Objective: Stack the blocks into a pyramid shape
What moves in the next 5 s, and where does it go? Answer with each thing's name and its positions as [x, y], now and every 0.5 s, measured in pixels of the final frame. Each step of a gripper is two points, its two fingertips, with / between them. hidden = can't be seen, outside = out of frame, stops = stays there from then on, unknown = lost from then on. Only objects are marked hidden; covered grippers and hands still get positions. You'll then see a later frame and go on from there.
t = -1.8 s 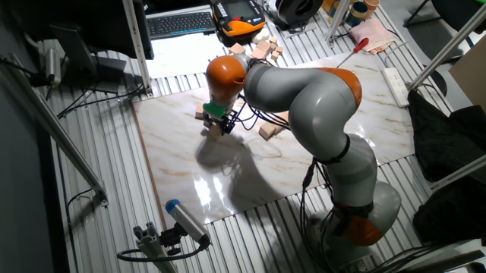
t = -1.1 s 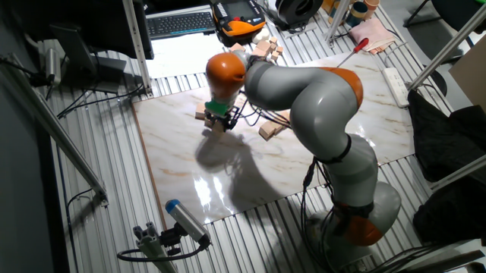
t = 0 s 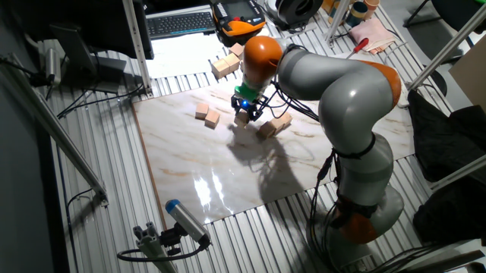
light wooden cube: [241, 118] [241, 119] [247, 115] [259, 112] [269, 113] [276, 114] [280, 115] stops
gripper: [238, 114]/[247, 121] [239, 114]/[247, 121] [243, 110]/[252, 117] [255, 108]/[264, 114] [267, 108]/[276, 114] [273, 108]/[282, 115] [276, 110]/[285, 116] stops

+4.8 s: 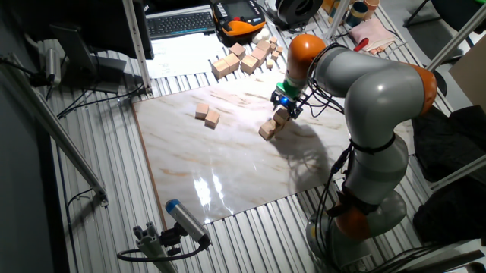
gripper: [275, 109]/[287, 118] [272, 108]/[284, 118] [265, 106]/[277, 116] [255, 109]/[263, 116] [251, 113]/[252, 114] [252, 113]/[252, 113] [252, 113]/[252, 113] [240, 116]/[243, 118] [228, 117]/[235, 121] [232, 119]/[232, 119] [231, 119]/[231, 119]

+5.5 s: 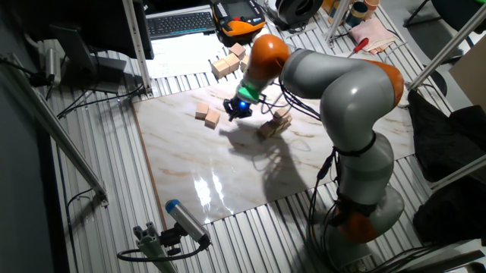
gripper: [230, 118]/[230, 118] [217, 114]/[221, 116] [206, 111]/[218, 116] [199, 109]/[217, 119] [199, 110]/[217, 119] [199, 113]/[217, 121] [199, 113]/[217, 121] [199, 114]/[217, 122] [199, 115]/[217, 123] [202, 113]/[220, 120] [205, 116]/[218, 120]

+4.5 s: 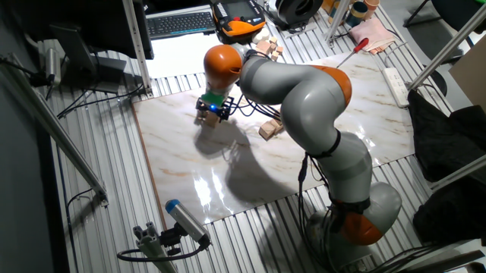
pinkish wooden cube: [212, 119] [216, 117] [220, 114] [225, 112] [234, 108] [235, 108] [240, 107] [248, 105] [259, 104] [258, 104] [252, 105]
gripper: [202, 113]/[220, 120] [205, 116]/[218, 120] [208, 114]/[219, 117] [220, 110]/[230, 113] [232, 105]/[242, 109] [231, 104]/[240, 110] [232, 104]/[240, 110] [243, 101]/[252, 108] [256, 100]/[265, 106] [256, 99]/[264, 106] [248, 100]/[255, 108]

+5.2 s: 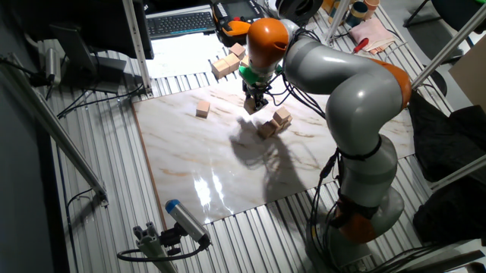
pinkish wooden cube: [251, 105] [251, 105] [259, 108] [266, 109] [268, 110] [269, 110] [267, 110] [268, 111] [272, 114] [272, 117] [272, 119]
gripper: [248, 100]/[255, 108] [248, 101]/[255, 108] [255, 103]/[263, 111] [261, 105]/[270, 112] [265, 106]/[273, 112] [264, 106]/[273, 112] [263, 105]/[271, 113] [265, 106]/[273, 113] [268, 109]/[276, 116] [268, 112]/[277, 119] [268, 114]/[277, 121]

